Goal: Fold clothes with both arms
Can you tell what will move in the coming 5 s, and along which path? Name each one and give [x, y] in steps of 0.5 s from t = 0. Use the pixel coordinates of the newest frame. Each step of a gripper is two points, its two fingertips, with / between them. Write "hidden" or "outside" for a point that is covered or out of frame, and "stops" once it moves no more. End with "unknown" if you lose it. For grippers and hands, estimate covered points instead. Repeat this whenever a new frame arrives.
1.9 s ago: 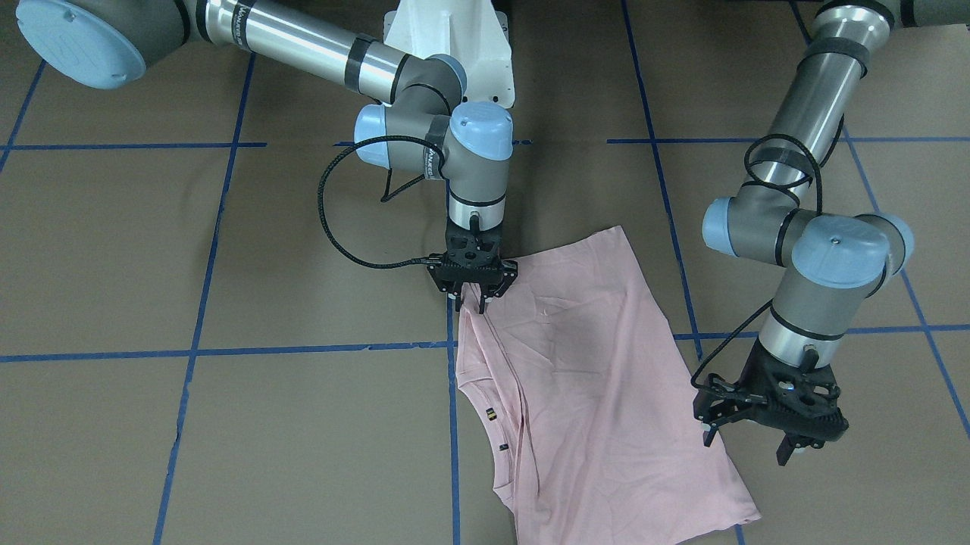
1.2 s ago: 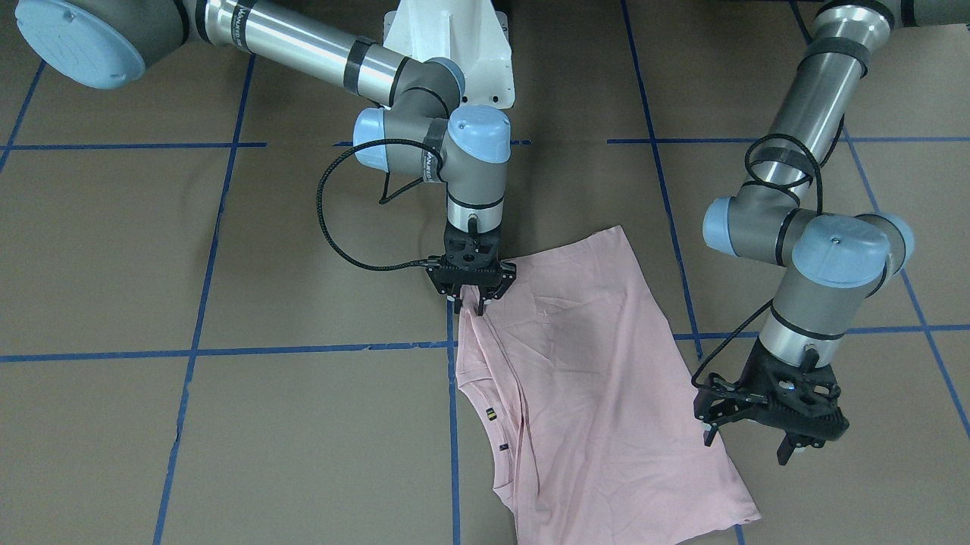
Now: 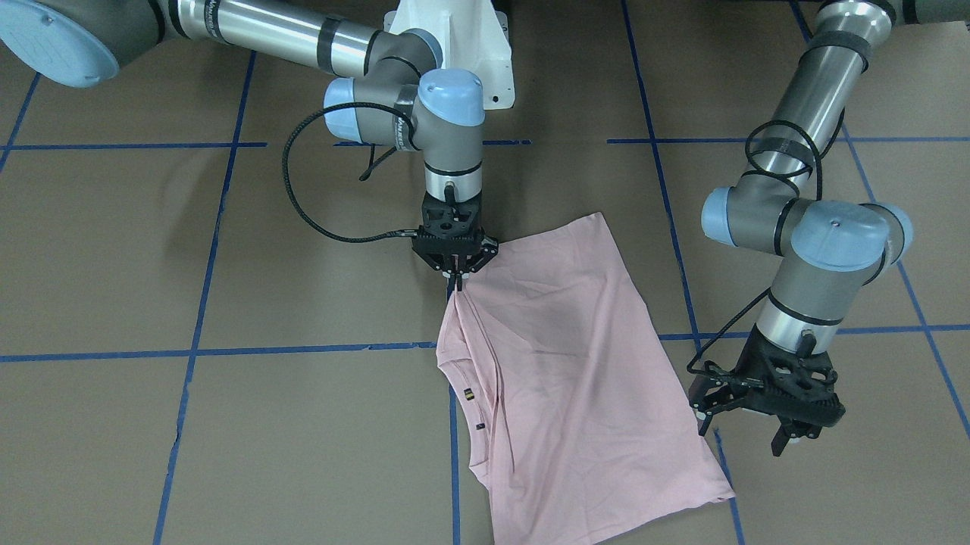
pink shirt: [571, 386] [532, 347] [492, 307] [464, 279] stops
robot's left gripper: [769, 457]/[700, 437] [732, 437]/[666, 416] [663, 373]/[605, 352] [606, 239]/[557, 222] [566, 179]/[524, 172] [544, 154]/[519, 153] [535, 140]/[512, 140] [526, 136]/[509, 136] [526, 138]/[508, 137] [526, 140]/[511, 139] [519, 141]/[519, 141]
robot's right gripper: [460, 288]/[457, 288] [418, 211]/[415, 211] [388, 166]/[385, 166] stops

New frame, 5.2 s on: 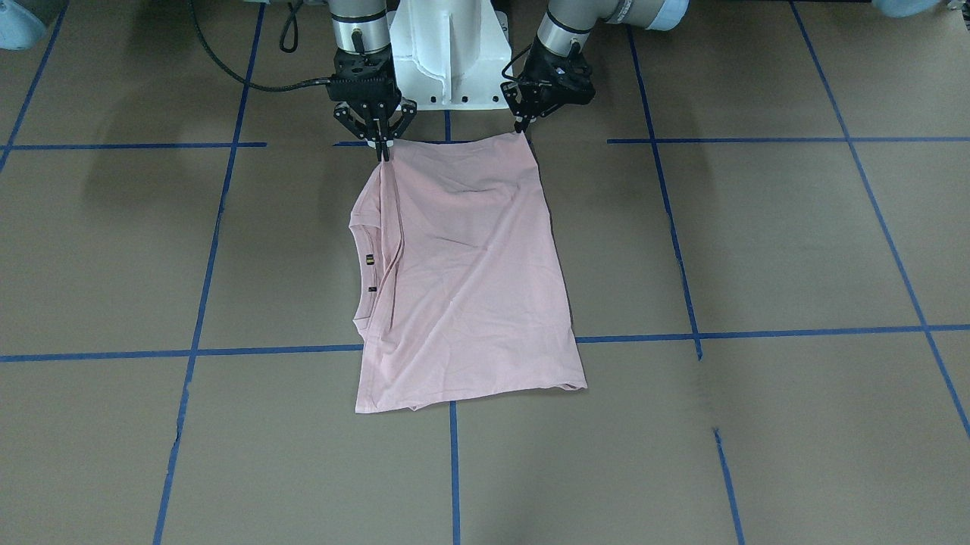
pink shirt: [464, 279] [457, 260] [449, 241] [444, 231] [445, 247] [445, 262] stops
robot's left gripper: [517, 136]/[517, 136] [515, 74]/[514, 74] [511, 57]/[511, 57] [517, 128]/[516, 127] [528, 203]/[527, 203] [561, 289]/[534, 286] [589, 281]/[531, 268] [664, 242]/[600, 224] [914, 227]/[829, 204] outside outside
robot's right gripper: [386, 159]/[383, 159] [370, 114]/[367, 114] [365, 113]/[362, 113] [361, 169]/[358, 168] [371, 245]/[368, 245] [389, 323]/[364, 322] [407, 316]/[348, 318] [308, 311]/[239, 319] [16, 307]/outside outside outside

